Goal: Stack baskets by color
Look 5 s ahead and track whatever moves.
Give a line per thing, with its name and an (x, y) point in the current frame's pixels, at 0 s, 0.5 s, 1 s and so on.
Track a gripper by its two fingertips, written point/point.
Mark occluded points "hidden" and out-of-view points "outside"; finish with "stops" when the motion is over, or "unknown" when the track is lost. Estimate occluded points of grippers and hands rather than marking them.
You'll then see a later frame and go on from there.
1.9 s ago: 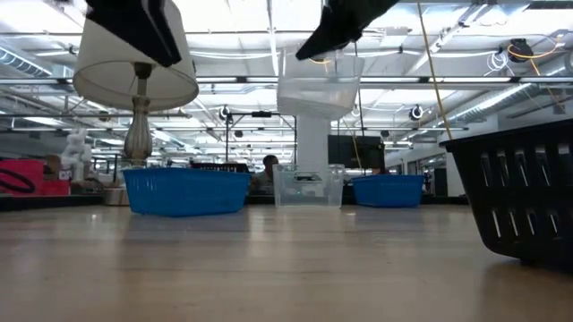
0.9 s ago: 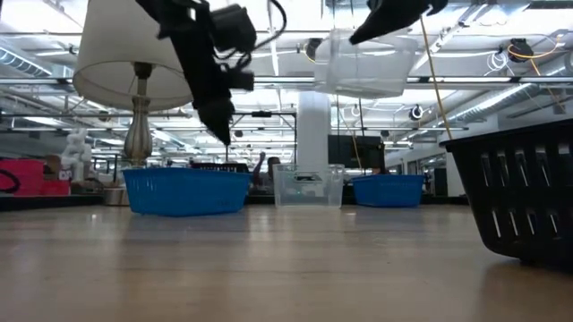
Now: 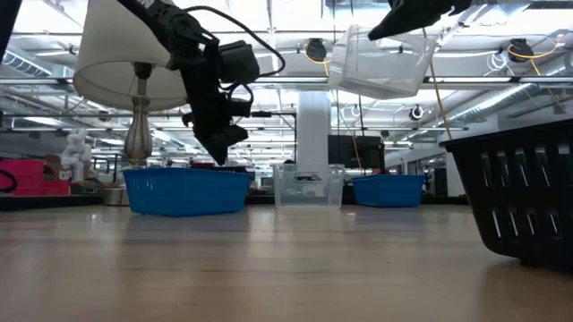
clear plastic bin: (379, 63) (379, 63) (379, 63) (381, 64) (358, 55) (315, 75) (305, 116) (305, 135) (305, 147) (306, 148) (308, 151)
robot's left gripper: (222, 163)/(223, 164) (231, 159)/(232, 159) (230, 166)/(231, 166) (231, 168)/(232, 169) (243, 119)/(243, 119) (224, 53)/(224, 53) stops
robot's right gripper: (372, 34)/(371, 34) (370, 31)/(370, 31) (369, 29)/(369, 29) (368, 27)/(368, 27) (344, 20)/(344, 20) (296, 48)/(296, 48) (288, 101)/(288, 101) (286, 121)/(286, 121) (288, 129)/(288, 129) stops

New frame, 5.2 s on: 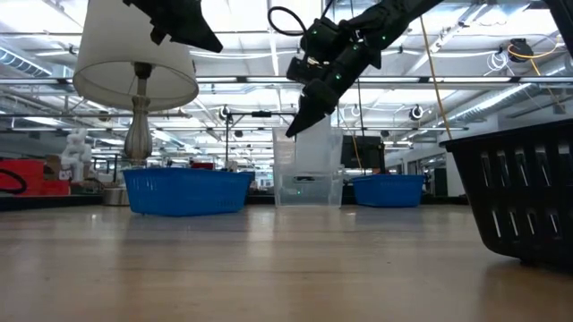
clear plastic bin: (308, 152) (312, 165) (312, 168) (312, 171) stops
robot's left gripper: (221, 51)/(222, 50) (221, 51)/(222, 50) (221, 51)/(222, 50) (220, 53)/(221, 52) (221, 52)/(222, 52) (221, 52)/(222, 52) (222, 53)/(223, 52) (206, 72)/(207, 72) (207, 71)/(208, 71) (214, 64)/(214, 64) outside
robot's right gripper: (291, 134)/(291, 134) (295, 147)/(295, 147) (295, 144)/(295, 145) (323, 133)/(322, 135) (347, 166)/(347, 166) (342, 162)/(342, 162) (342, 162)/(342, 162) (332, 130)/(333, 130) (344, 120)/(345, 120) (398, 83)/(397, 86) (407, 60)/(404, 66)

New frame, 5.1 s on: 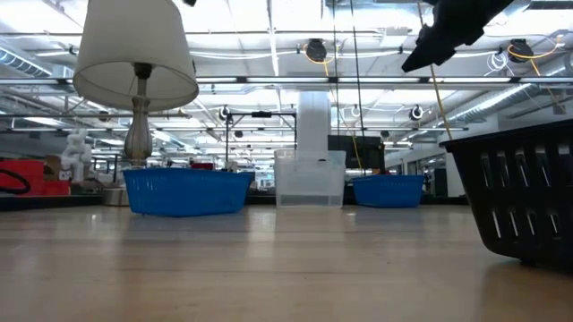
robot's right gripper: (409, 58)/(405, 63) (422, 51)/(416, 57) (439, 45)/(431, 53) (452, 57)/(446, 65) (504, 64)/(494, 75) outside outside outside outside outside (549, 20)/(549, 20)

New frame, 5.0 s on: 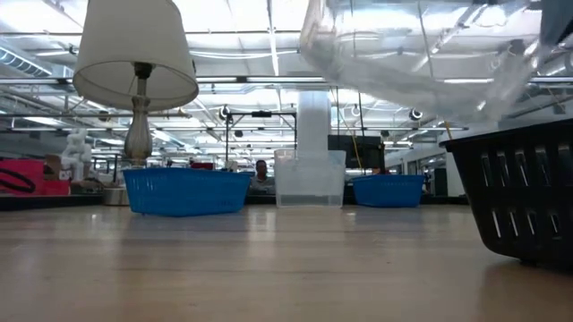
clear basket with raised handles: (428, 46) (433, 53) (425, 37) (428, 32) (416, 52) (404, 72) (391, 89) (325, 143) (274, 179) (267, 181) (262, 157)
robot's left gripper: outside outside outside outside outside (259, 5)/(258, 5) (265, 67)/(265, 67) (270, 74)/(269, 74) (282, 62)/(282, 62) (162, 69)/(133, 69) (155, 157)/(129, 165)
robot's right gripper: (549, 20)/(549, 20) outside outside outside outside outside (496, 5)/(455, 7) (489, 14)/(438, 16) (462, 48)/(461, 48) (461, 10)/(455, 10) outside

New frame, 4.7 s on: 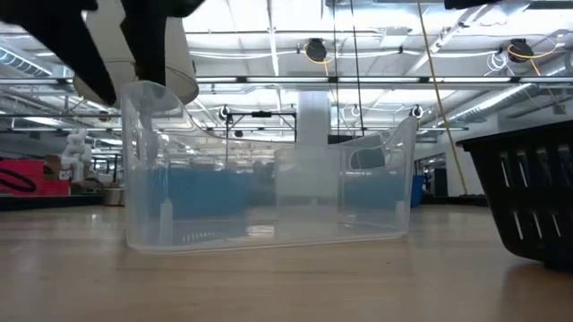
clear basket with raised handles: (267, 181) (260, 141) (284, 111) (307, 81) (331, 51) (335, 51) (336, 43) (333, 32) (330, 24) (322, 40) (315, 70)
robot's left gripper: (168, 100)/(124, 109) (177, 142)/(174, 143) (295, 46)/(294, 46) (304, 70)/(304, 70) (306, 61)/(306, 61) (309, 49)/(309, 49) (313, 39)/(313, 39) (311, 1)/(313, 4) outside outside (241, 55)/(239, 56)
robot's right gripper: outside outside outside outside (341, 12)/(340, 2) (351, 27)/(348, 19) (355, 30)/(354, 29) (356, 23)/(356, 22) outside (338, 26)/(338, 26) (327, 67)/(327, 67)

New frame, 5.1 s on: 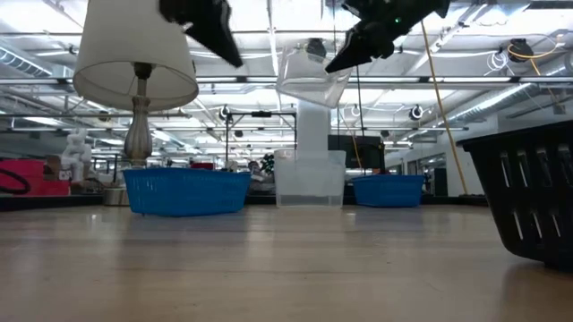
clear basket with raised handles: (314, 74) (308, 105) (310, 124) (310, 128) (311, 132) (313, 135) stops
robot's left gripper: (243, 67)/(241, 68) (248, 85)/(247, 86) stops
robot's right gripper: (329, 69)/(329, 69) (323, 96)/(323, 96) (324, 115)/(324, 115) (327, 119)/(327, 119) (327, 120)/(327, 120) (329, 121)/(329, 121) (328, 127)/(328, 127) (329, 132)/(329, 132) (326, 127)/(326, 127) stops

